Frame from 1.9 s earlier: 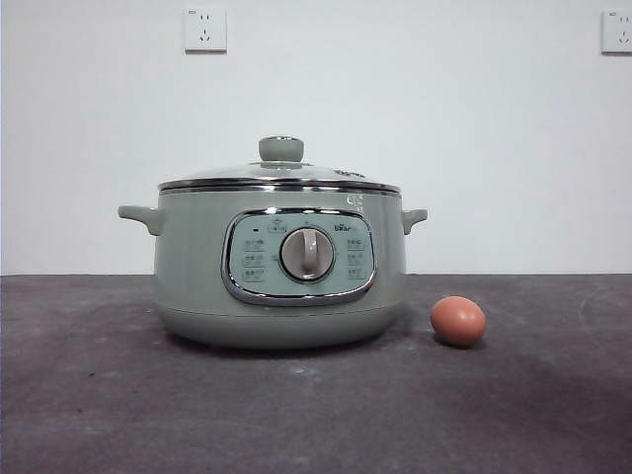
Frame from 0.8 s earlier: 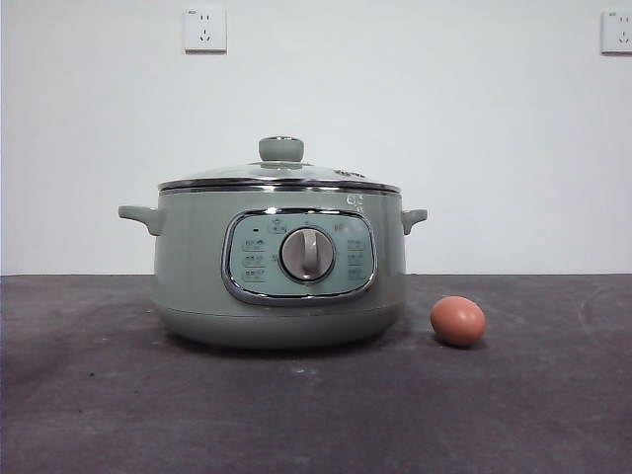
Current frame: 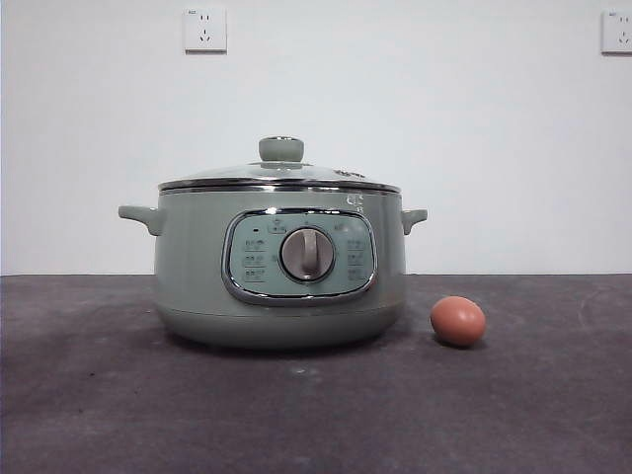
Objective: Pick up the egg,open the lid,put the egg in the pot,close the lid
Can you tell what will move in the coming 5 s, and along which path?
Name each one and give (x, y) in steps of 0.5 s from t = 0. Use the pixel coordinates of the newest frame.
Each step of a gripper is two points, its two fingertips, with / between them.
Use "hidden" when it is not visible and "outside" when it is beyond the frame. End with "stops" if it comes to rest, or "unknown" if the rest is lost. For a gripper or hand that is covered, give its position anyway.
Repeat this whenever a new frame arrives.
brown egg: (458, 321) (458, 321) (458, 321) (459, 322) (466, 323) (529, 107) hidden hidden hidden (602, 1) (559, 3)
glass pot lid with knob: (279, 172) (279, 172) (279, 172) (279, 172) (279, 172) (279, 172) (279, 172) (279, 172) (279, 172) (270, 151) (233, 73)
left gripper: outside outside outside outside outside outside (192, 76)/(259, 41) (243, 153)/(306, 134) (254, 163)/(313, 154) (251, 135)/(295, 129) (210, 41)/(263, 36)
right gripper: outside (583, 34)/(630, 45) (464, 206)/(535, 219) (424, 310)/(494, 317) (435, 331)/(488, 328) (493, 112)/(557, 116) outside outside outside outside (519, 0)/(584, 11)

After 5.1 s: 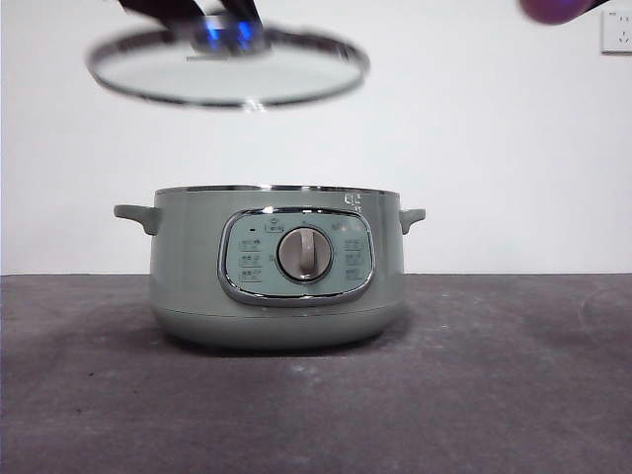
brown egg: (554, 3) (361, 81) hidden hidden hidden hidden hidden hidden hidden hidden hidden
glass pot lid with knob: (228, 63) hidden hidden hidden (138, 0) (202, 56) (255, 135) (276, 166) (279, 172) stops
left gripper: (205, 30)/(259, 25) outside outside outside outside (188, 25)/(246, 20) (236, 108)/(282, 103) (259, 150)/(301, 144) (262, 160)/(304, 154) (260, 160)/(303, 154) (254, 162)/(315, 152)
right gripper: (519, 0)/(584, 11) (332, 81)/(378, 101) (264, 231)/(308, 233) (257, 265)/(308, 267) outside outside outside outside outside outside outside

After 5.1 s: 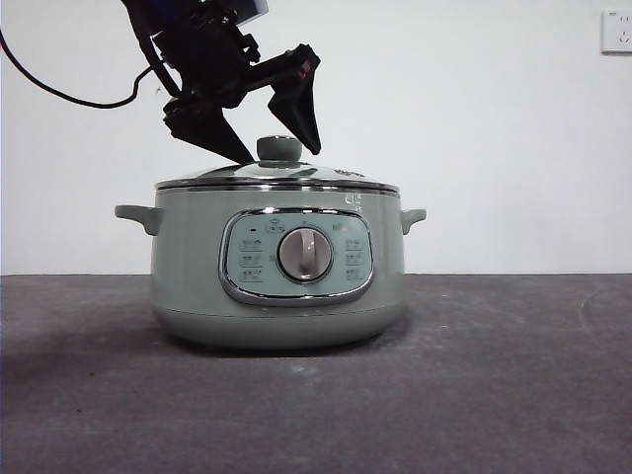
left gripper: (253, 163)/(318, 152) (242, 135)/(309, 118) (202, 54)/(269, 23) outside outside outside outside outside outside outside outside

